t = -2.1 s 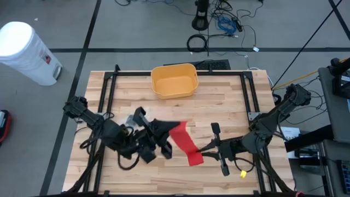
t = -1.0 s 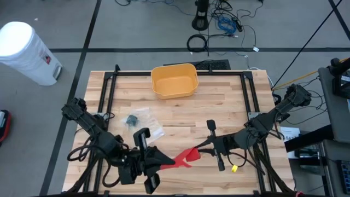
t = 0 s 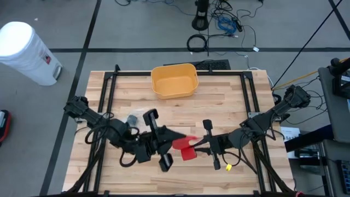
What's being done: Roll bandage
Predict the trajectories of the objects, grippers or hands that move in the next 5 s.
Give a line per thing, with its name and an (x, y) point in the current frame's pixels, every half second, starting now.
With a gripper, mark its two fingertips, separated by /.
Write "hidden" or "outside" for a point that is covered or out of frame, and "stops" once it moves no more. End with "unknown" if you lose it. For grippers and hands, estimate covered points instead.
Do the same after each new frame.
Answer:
red bandage roll: (186, 148) (185, 156) (184, 163) (185, 159) (183, 161) (182, 165) (184, 166) (183, 167) (184, 167) (190, 165) (196, 164)
robot's left gripper: (186, 138)/(186, 138) (184, 163)/(184, 164) (186, 187)/(186, 187) (186, 167)/(186, 167) (189, 171)/(189, 171) (184, 192)/(184, 192) (192, 192)/(192, 192) (192, 196)/outside (193, 195)/outside (184, 186)/outside (174, 184)/(176, 196)
robot's right gripper: (190, 148)/(190, 148) (187, 144)/(186, 144) (187, 144)/(186, 144) (187, 148)/(187, 147) (187, 147)/(187, 146) (185, 141)/(185, 140) (184, 141)/(184, 140) (184, 141)/(184, 140) (184, 141)/(184, 140) (185, 142)/(185, 141) (201, 158)/(201, 157)

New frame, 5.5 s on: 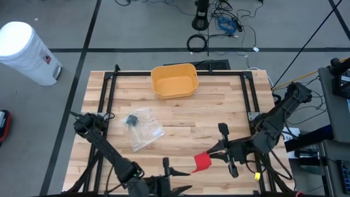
red bandage roll: (202, 162) (203, 163) (203, 163) (203, 163) (201, 161) (199, 162) (195, 162) (196, 156) (197, 151) (197, 145) (196, 150)
robot's left gripper: (190, 175)/(191, 187) (192, 174)/(193, 185) (192, 169)/(193, 180) (198, 166)/(198, 177) (198, 176)/(198, 176) (201, 181)/(201, 181) (198, 191)/(198, 191) (203, 179)/(203, 179) (194, 151)/(194, 151) (194, 141)/(194, 141) (194, 150)/(194, 150)
robot's right gripper: (204, 155)/(204, 155) (205, 157)/(205, 156) (205, 157)/(205, 156) (205, 157)/(205, 156) (204, 151)/(204, 150) (201, 146)/(201, 145) (198, 138)/(198, 138) (198, 138)/(198, 137) (198, 139)/(198, 138) (198, 144)/(198, 143) (198, 144)/(198, 143)

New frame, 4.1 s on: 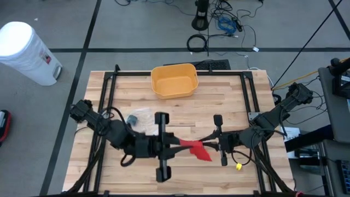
red bandage roll: (197, 149) (197, 144) (195, 152) (194, 161) (197, 166) (198, 168) (202, 168) (205, 167) (211, 163) (218, 160) (222, 172)
robot's left gripper: (193, 147)/(193, 147) (193, 138)/(193, 138) (193, 157)/(193, 157) (196, 180)/(195, 180) (202, 193)/(202, 193) outside outside outside outside (196, 192)/outside (198, 176)/(197, 183)
robot's right gripper: (198, 142)/(198, 141) (198, 144)/(198, 143) (198, 144)/(198, 143) (197, 143)/(197, 142) (195, 142)/(195, 142) (197, 142)/(197, 142) (198, 144)/(198, 143) (203, 144)/(203, 143) (210, 144)/(210, 143) (223, 141)/(222, 140) (228, 162)/(227, 161)

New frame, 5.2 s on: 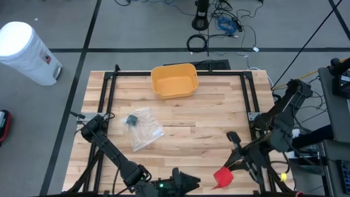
red bandage roll: (223, 177) (224, 182) (224, 187) (215, 179) (210, 170) (210, 170) (210, 169) (210, 168) (207, 165) (202, 163) (188, 161)
robot's left gripper: (200, 181)/(199, 186) (202, 196)/outside (201, 196)/outside (206, 170)/(209, 185) (200, 159)/(205, 171) (196, 164)/(201, 176) (202, 157)/(207, 169) (203, 159)/(206, 166) (203, 158)/(203, 159) (196, 156)/(197, 157) (181, 153)/(182, 154)
robot's right gripper: (223, 170)/(223, 169) (225, 180)/(225, 179) (225, 184)/(225, 183) (217, 172)/(216, 171) (212, 164)/(212, 163) (212, 164)/(212, 163) (212, 163)/(212, 163) (212, 163)/(212, 162) (210, 159)/(210, 157) (212, 155)/(211, 145) (211, 173)/(208, 163)

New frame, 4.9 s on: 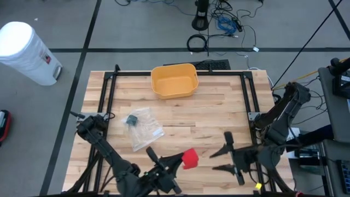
red bandage roll: (190, 159) (182, 168) (182, 168) (182, 167) (182, 167) (182, 167) (183, 167) (185, 168) (187, 169) stops
robot's left gripper: (185, 153)/(185, 154) (176, 163)/(177, 163) (176, 163)/(177, 163) (176, 162)/(177, 163) (176, 162)/(177, 163) (176, 163)/(177, 163) (177, 161)/(178, 161) (178, 159)/(178, 160) (178, 159)/(178, 160) (176, 158)/(176, 158) (180, 161)/(181, 162)
robot's right gripper: (212, 167)/(210, 157) (193, 169)/(190, 160) (187, 178)/(183, 169) (185, 174)/(183, 170) (186, 175)/(185, 174) (187, 179)/(183, 171) (187, 179)/(185, 175) (186, 177)/(185, 176) (192, 186)/(192, 186) (198, 194)/(198, 194) (192, 187)/(192, 187)

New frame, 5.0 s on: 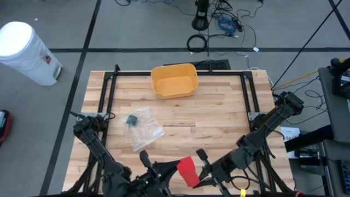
red bandage roll: (188, 171) (188, 175) (187, 178) (185, 180) (185, 182) (191, 187) (192, 188) (193, 188) (194, 188) stops
robot's left gripper: (180, 161)/(181, 162) (184, 167)/(185, 168) (182, 174)/(182, 175) (180, 172)/(180, 173) (180, 175)/(180, 176) (188, 182)/(188, 183) (188, 181)/(189, 182) (190, 180)/(190, 181) (191, 181)/(191, 182) (193, 179)/(193, 180) (193, 178)/(193, 179)
robot's right gripper: (192, 187)/(192, 187) (191, 185)/(191, 185) (187, 176)/(186, 175) (189, 176)/(188, 173) (199, 177)/(198, 173) (207, 175)/(206, 172) (215, 179)/(214, 176) (214, 178)/(213, 170) (209, 183)/(208, 173) (204, 182)/(202, 172) (202, 182)/(200, 172)

